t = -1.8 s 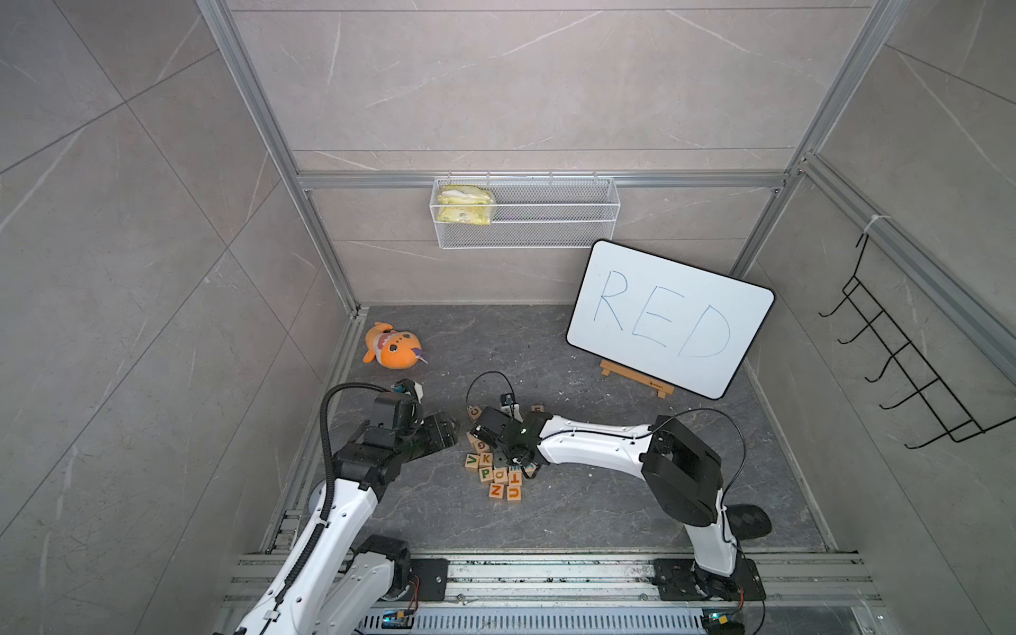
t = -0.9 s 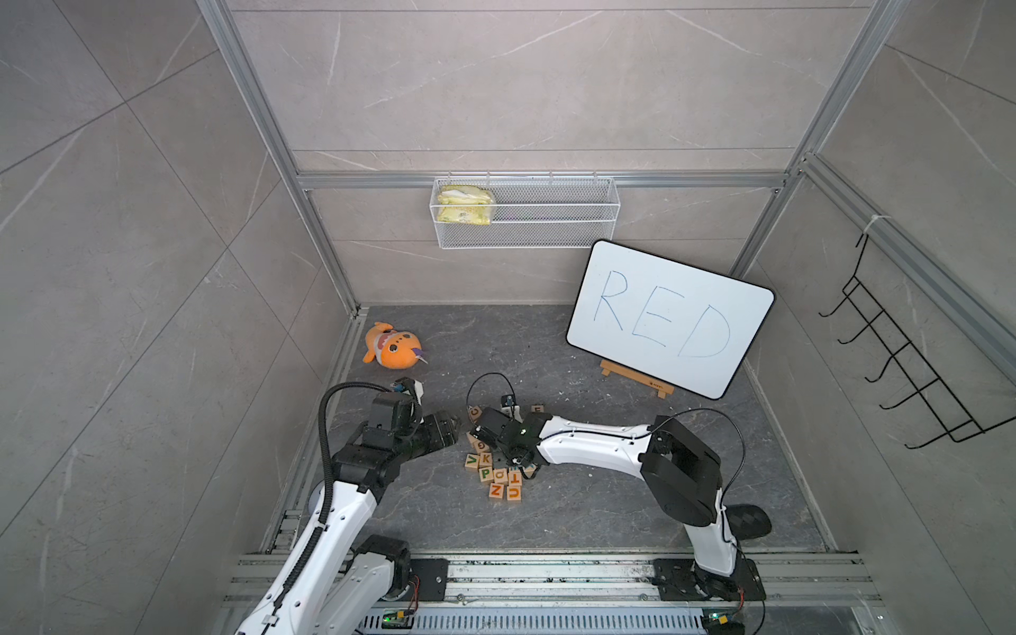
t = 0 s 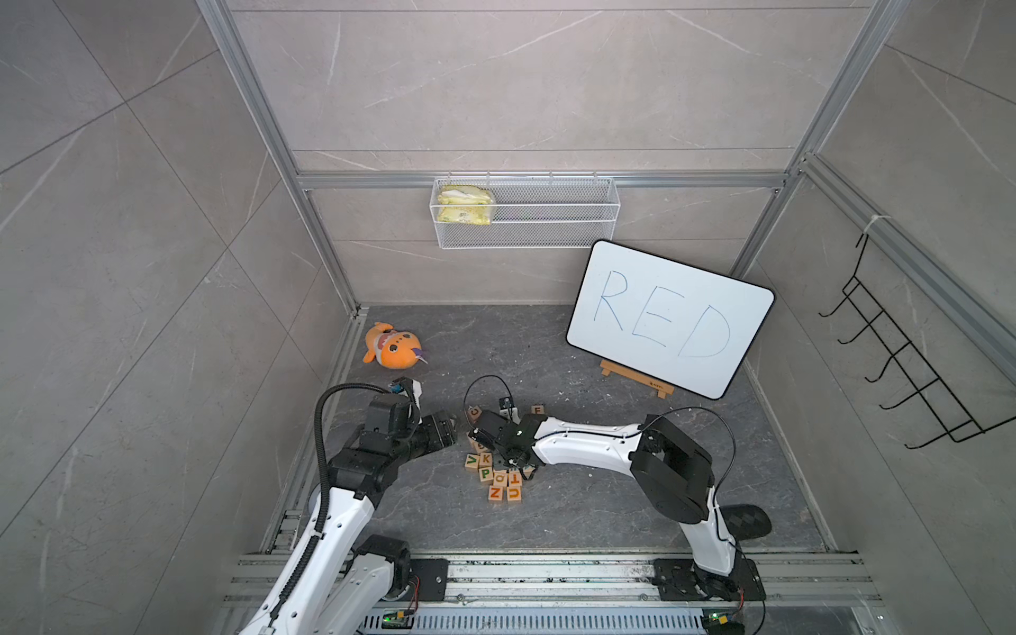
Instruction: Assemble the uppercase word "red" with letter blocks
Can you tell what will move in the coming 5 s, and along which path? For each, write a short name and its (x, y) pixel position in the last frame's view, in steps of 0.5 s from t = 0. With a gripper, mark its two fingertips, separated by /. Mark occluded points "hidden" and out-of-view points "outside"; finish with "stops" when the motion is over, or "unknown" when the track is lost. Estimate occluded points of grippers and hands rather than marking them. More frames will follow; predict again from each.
left gripper: (456, 419)/(456, 438) (457, 421)/(457, 440) (476, 427)/(473, 447) (484, 429)/(481, 452) stops
right gripper: (479, 446)/(472, 433) (525, 454)/(516, 441) (583, 444)/(579, 432) (621, 435)/(620, 423) (629, 434)/(629, 422) (628, 438)/(628, 425) stops

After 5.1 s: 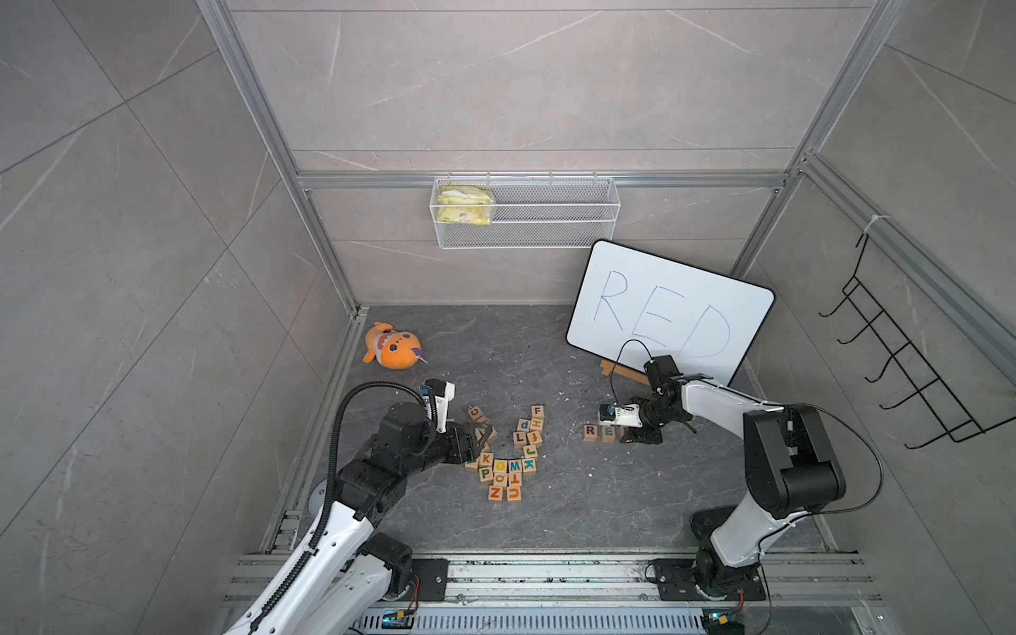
left gripper: (476, 429)/(475, 456) (475, 429)/(475, 456) (475, 429)/(475, 456) (481, 429)/(479, 456) (497, 433)/(492, 459) (463, 413)/(466, 432) (413, 398)/(427, 419) (422, 400)/(433, 419) (425, 400)/(435, 421) (419, 398)/(430, 418) (418, 397)/(429, 416)
right gripper: (622, 440)/(624, 424) (622, 424)/(629, 402) (622, 408)/(635, 379) (628, 394)/(646, 377) (667, 427)/(667, 397) (664, 434)/(668, 406) (651, 435)/(656, 411) (643, 425)/(648, 400) (637, 422)/(641, 400) stops

